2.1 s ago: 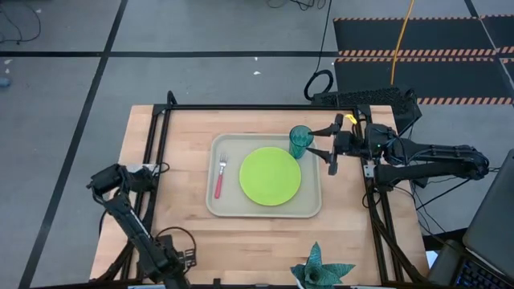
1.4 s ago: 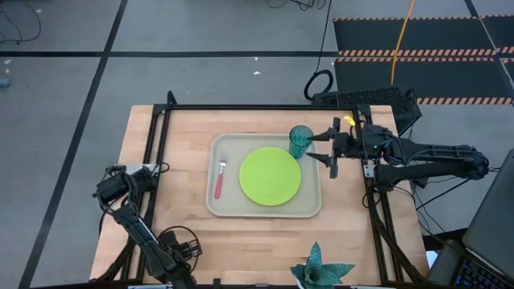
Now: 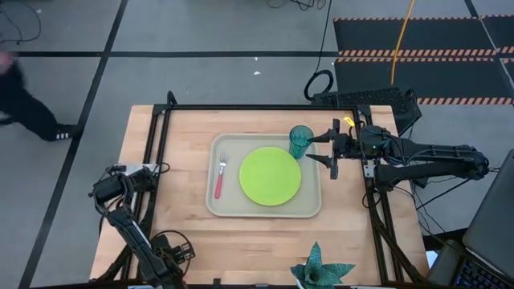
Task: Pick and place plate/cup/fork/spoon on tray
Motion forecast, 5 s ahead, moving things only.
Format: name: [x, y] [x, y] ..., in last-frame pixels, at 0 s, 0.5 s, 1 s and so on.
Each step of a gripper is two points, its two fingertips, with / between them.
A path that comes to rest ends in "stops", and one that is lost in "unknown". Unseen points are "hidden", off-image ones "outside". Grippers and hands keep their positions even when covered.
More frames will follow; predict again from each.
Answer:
orange-handled spoon: hidden hidden [194, 244] hidden [225, 176] [229, 175] stops
robot's left gripper: [163, 260]/[174, 256] [177, 255]/[178, 254] [192, 236]/[193, 236] [216, 192]/[216, 192] [230, 171]/[230, 171] [233, 171]/[234, 171] [232, 173]/[232, 173] [231, 174]/[232, 174] [232, 172]/[235, 172] [231, 168]/[234, 169] [253, 140]/[255, 143]
robot's right gripper: [306, 154]/[307, 141] [306, 154]/[307, 141] [306, 153]/[307, 140] [306, 154]/[307, 141] [317, 157]/[317, 144] [323, 156]/[324, 143] [323, 156]/[324, 142] [322, 156]/[323, 143] [322, 156]/[323, 143] [322, 156]/[323, 143] [318, 159]/[318, 146]

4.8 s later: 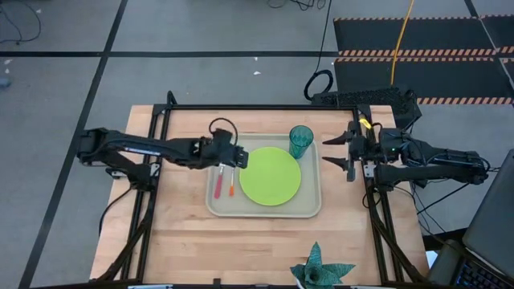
robot's left gripper: [240, 148]/[243, 149] [254, 139]/[256, 143] [252, 137]/[254, 141] [240, 114]/[242, 117] [232, 104]/[234, 107] [228, 105]/[230, 109] stops
robot's right gripper: [321, 157]/[322, 144] [316, 157]/[317, 145] [317, 158]/[320, 148] [306, 154]/[310, 142] [303, 154]/[304, 143] [305, 147]/[306, 140] [310, 144]/[310, 144] [311, 145]/[311, 145] [311, 147]/[311, 147] [314, 146]/[314, 146] [312, 142]/[312, 142]

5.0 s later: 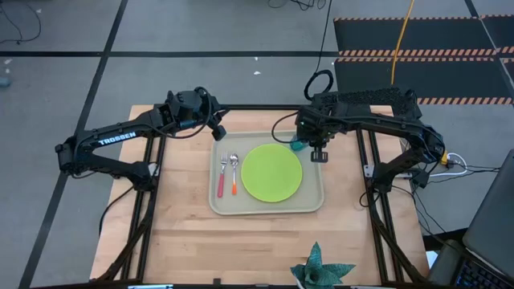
robot's right gripper: [312, 142]/[312, 142] [316, 144]/[316, 144] [315, 146]/[315, 146] [312, 147]/[312, 143] [313, 142]/[313, 135] [310, 139]/[310, 131] [309, 144]/[310, 136] [305, 139]/[306, 131] [301, 138]/[302, 130] stops

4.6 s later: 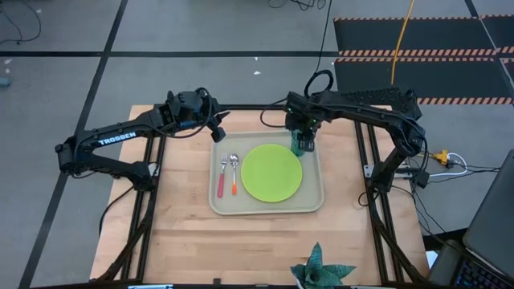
robot's right gripper: [301, 138]/[302, 130] [300, 137]/[301, 130] [302, 139]/[303, 131] [302, 140]/[305, 130] [306, 141]/[309, 128] [307, 140]/[310, 125] [308, 140]/[312, 125] [308, 139]/[311, 123] [309, 139]/[312, 124] [312, 134]/[316, 118] [318, 126]/[326, 111]

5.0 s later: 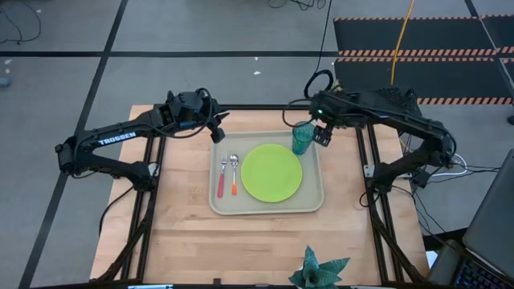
robot's left gripper: [227, 110]/[229, 113] [231, 115]/[233, 118] [239, 123]/[240, 126] [226, 124]/[228, 128] [218, 131]/[219, 134] [218, 133]/[219, 136] [211, 136]/[211, 140] [199, 144]/[199, 148] [203, 152]/[203, 155] [203, 156]/[203, 159] [198, 158]/[198, 161]
robot's right gripper: [318, 126]/[326, 111] [302, 135]/[313, 121] [295, 137]/[305, 123] [294, 156]/[301, 141] [290, 164]/[296, 149] [296, 177]/[302, 162] [296, 173]/[300, 157] [308, 173]/[310, 157] [310, 176]/[312, 161] [313, 174]/[314, 158] [318, 173]/[318, 160]

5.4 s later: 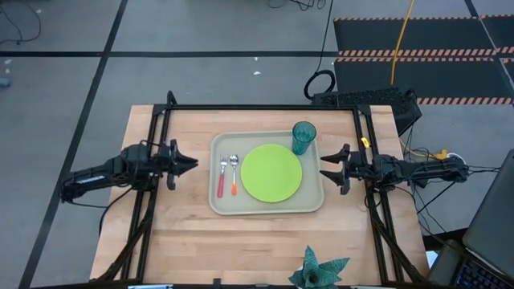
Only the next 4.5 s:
robot's right gripper: [319, 172]/[320, 161] [319, 170]/[320, 159] [318, 172]/[319, 162] [320, 162]/[322, 152] [317, 166]/[320, 156] [327, 184]/[335, 178] [322, 189]/[330, 185] [317, 190]/[326, 186] [310, 196]/[319, 193] [316, 199]/[324, 195]

